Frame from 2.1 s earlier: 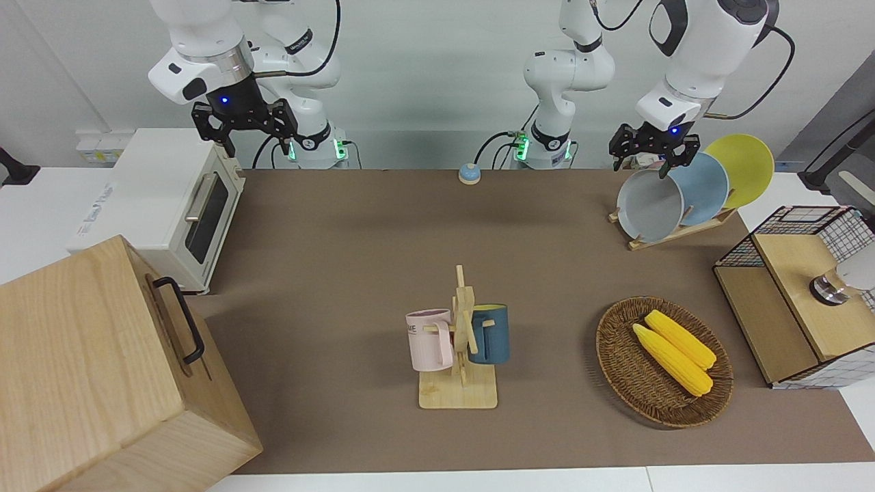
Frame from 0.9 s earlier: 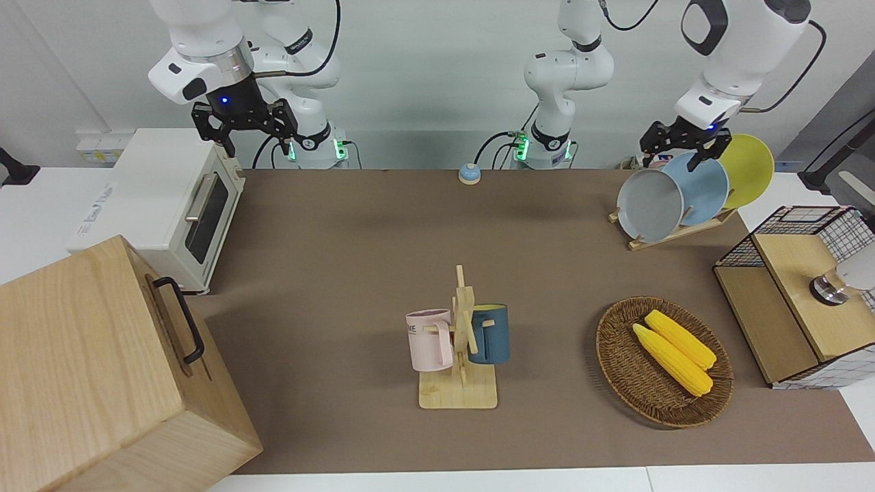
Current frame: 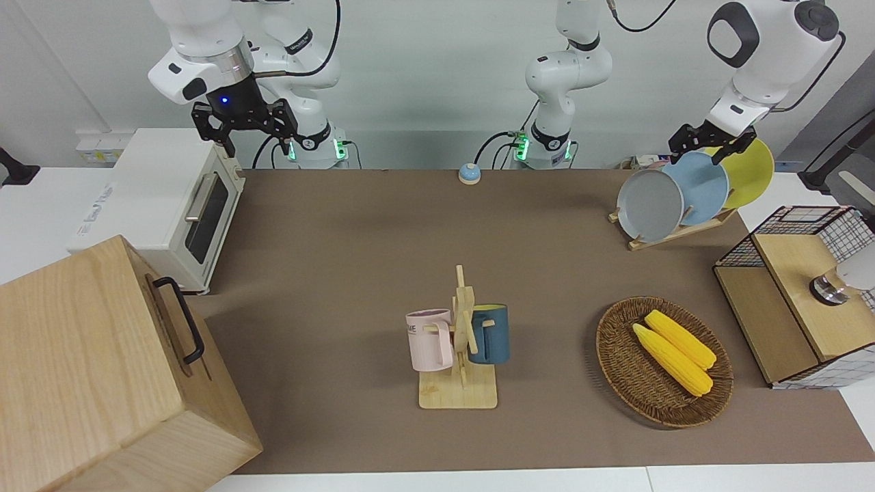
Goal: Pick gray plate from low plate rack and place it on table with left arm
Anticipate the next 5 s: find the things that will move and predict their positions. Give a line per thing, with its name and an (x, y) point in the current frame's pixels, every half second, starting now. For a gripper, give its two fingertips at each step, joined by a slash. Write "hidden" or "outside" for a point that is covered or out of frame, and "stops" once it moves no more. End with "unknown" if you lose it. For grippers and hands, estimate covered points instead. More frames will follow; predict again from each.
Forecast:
gray plate: (649, 206) (649, 206) (649, 206) (649, 206) (649, 206) (649, 206) (649, 205) (650, 205) (659, 201) (654, 190) (634, 182)
robot's left gripper: (674, 161)/(712, 161) (664, 172)/(701, 173) (656, 182)/(692, 182) (652, 186)/(688, 187) (646, 192)/(681, 193) (652, 195)/(670, 196) (659, 196)/(663, 196) (660, 196)/(664, 196) (669, 193)/(673, 193) (665, 179)/(670, 179) (648, 171)/(651, 171)

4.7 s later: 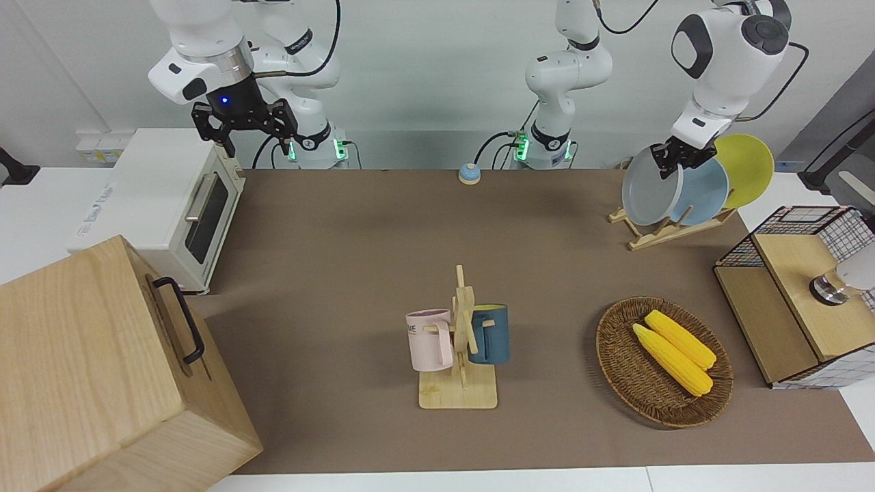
gray plate: (652, 186) (626, 180) (597, 178) (578, 185) (567, 197) (564, 204) (561, 211) (558, 218) (557, 221) (551, 230) (551, 230)
robot's left gripper: (664, 175)/(668, 175) (639, 168)/(642, 168) (611, 169)/(614, 169) (591, 177)/(594, 177) (581, 189)/(584, 190) (572, 199)/(575, 199) (570, 212)/(573, 212) (571, 213)/(574, 213) (564, 216)/(583, 219) (563, 215)/(591, 221) (575, 217)/(604, 222)

